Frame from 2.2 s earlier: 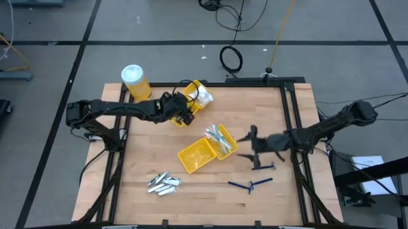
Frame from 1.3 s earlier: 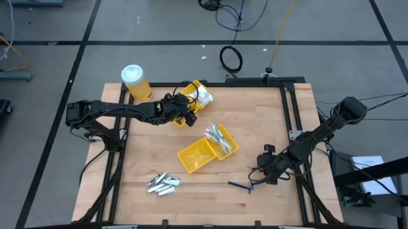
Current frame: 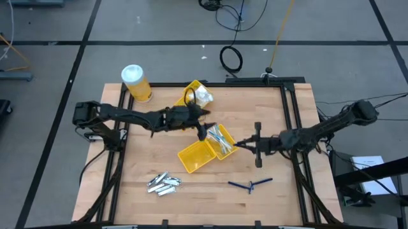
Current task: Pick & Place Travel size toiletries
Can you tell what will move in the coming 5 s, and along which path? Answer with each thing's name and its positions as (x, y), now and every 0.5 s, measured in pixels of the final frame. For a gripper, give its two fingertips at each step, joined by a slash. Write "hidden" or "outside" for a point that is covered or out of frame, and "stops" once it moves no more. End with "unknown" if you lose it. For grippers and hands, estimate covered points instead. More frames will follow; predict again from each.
dark blue razor: (238, 145) (235, 140) (233, 138) (233, 137) (224, 133) (203, 121) (190, 116) (186, 115) stops
robot's left gripper: (212, 113)/(217, 123) (227, 126)/(229, 139) (236, 135)/(237, 147) (236, 136)/(237, 142) (235, 136)/(235, 136) (205, 117)/(205, 117) (179, 109)/(180, 109) (180, 110)/(184, 113) (180, 107)/(188, 113) (183, 107)/(191, 114) (183, 107)/(191, 114)
robot's right gripper: (237, 144)/(237, 144) (233, 139)/(233, 138) (232, 138)/(232, 137) (232, 140)/(232, 139) (231, 140)/(231, 136) (235, 140)/(235, 125) (236, 140)/(236, 126) (236, 140)/(236, 126) (235, 142)/(235, 128) (255, 184)/(250, 171) (258, 184)/(256, 174)

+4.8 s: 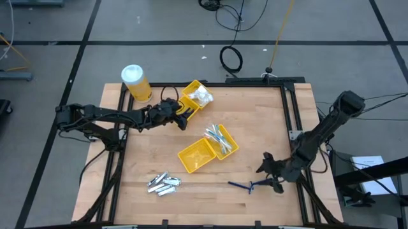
dark blue razor: (261, 182) (261, 182) (262, 185) (256, 175) (250, 161) (245, 142) (240, 139) (218, 151) stops
robot's left gripper: (183, 107)/(191, 114) (184, 108)/(191, 115) (184, 108)/(191, 115) (183, 107)/(191, 114) (184, 108)/(192, 114) (209, 119)/(213, 131) (235, 129)/(237, 143) (213, 135)/(214, 149) (208, 130)/(212, 143) stops
robot's right gripper: (258, 184)/(256, 173) (260, 185)/(258, 177) (263, 180)/(263, 177) (253, 170)/(253, 169) (245, 162)/(245, 161) (242, 141)/(242, 140) (236, 139)/(236, 139) (229, 154)/(228, 149) (221, 166)/(219, 158) (219, 161)/(218, 155) (219, 153)/(219, 148)

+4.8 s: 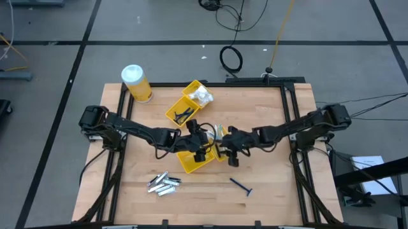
dark blue razor: (218, 151) (218, 151) (223, 149) hidden hidden (229, 145) (229, 145) hidden (228, 142) (232, 141) (233, 145)
yellow bin with toothbrushes: (221, 143) (222, 145) (227, 144) (227, 141) (228, 140) (231, 139) (232, 138) (232, 138) (233, 138) (237, 138) (237, 139)
robot's right gripper: (219, 152)/(219, 147) (220, 154)/(220, 150) (230, 150)/(231, 146) (231, 151)/(231, 147) (232, 149)/(232, 148) (226, 143)/(226, 143) (230, 147)/(231, 141) (238, 151)/(239, 142) (243, 147)/(244, 146) (239, 144)/(239, 143) (236, 147)/(236, 146)

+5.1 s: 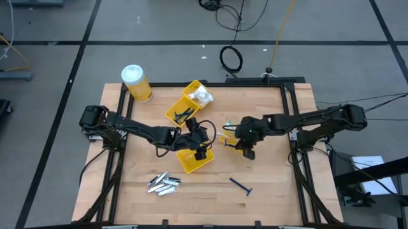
dark blue razor: (233, 146) (223, 140) (219, 131) (221, 127) (219, 125) (217, 124) (214, 122) hidden (184, 114) (184, 114) hidden
robot's left gripper: (208, 129)/(212, 142) (215, 131)/(219, 144) (222, 126)/(226, 141) (222, 120)/(227, 134) (226, 121)/(229, 136) (227, 125)/(228, 131) (221, 122)/(221, 122) (192, 114)/(192, 114) (181, 113)/(181, 113) (179, 111)/(184, 116) (190, 113)/(195, 119)
robot's right gripper: (236, 148)/(236, 148) (222, 139)/(222, 138) (215, 132)/(215, 131) (216, 128)/(216, 127) (222, 127)/(222, 126) (222, 128)/(222, 127) (224, 131)/(223, 124) (233, 134)/(232, 123) (232, 134)/(231, 124) (232, 134)/(231, 124) (255, 117)/(259, 112)

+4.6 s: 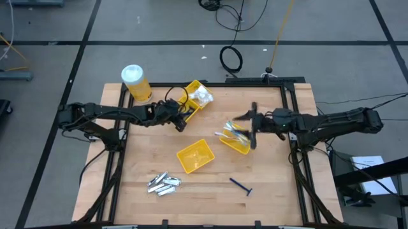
yellow bin with toothbrushes: (237, 139) (234, 140) (232, 141) (229, 141) (225, 143) (223, 144) (221, 146) stops
robot's left gripper: (179, 111)/(185, 116) (192, 113)/(197, 119) (195, 113)/(200, 120) (195, 113)/(200, 120) (195, 113)/(199, 120) (195, 113)/(199, 120) (195, 113)/(199, 120) (195, 112)/(199, 119) (195, 112)/(199, 119) (194, 115)/(198, 122) (193, 116)/(197, 123)
robot's right gripper: (232, 130)/(232, 121) (255, 122)/(259, 117) (243, 136)/(245, 131) (236, 141)/(238, 136) (234, 144)/(234, 139) (236, 136)/(238, 131) (230, 140)/(231, 134) (245, 177)/(245, 170) (241, 195)/(242, 188) (241, 191)/(242, 184) (243, 185)/(245, 178)

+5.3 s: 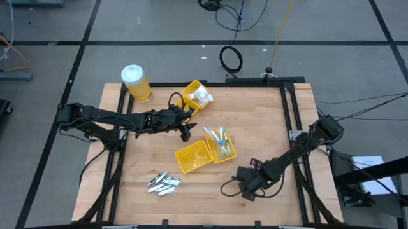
dark blue razor: (242, 183) (242, 174) (238, 155) (232, 133) (231, 129) (231, 129) (231, 129) hidden hidden (182, 111) (182, 111)
robot's left gripper: (193, 116)/(197, 123) (193, 116)/(197, 123) (199, 116)/(203, 123) (219, 124)/(219, 134) (234, 119)/(235, 129) (235, 125)/(235, 128) (226, 113)/(226, 114) (185, 98)/(185, 98) (185, 104)/(188, 107) (172, 115)/(177, 121) (155, 170)/(160, 175)
robot's right gripper: (247, 184)/(249, 179) (247, 178)/(247, 177) (236, 145)/(236, 145) (231, 129)/(231, 128) (229, 130)/(229, 129) (229, 129)/(229, 128) (229, 134)/(230, 126) (229, 135)/(231, 125) (229, 135)/(231, 125) (231, 135)/(233, 125) (233, 134)/(234, 124)

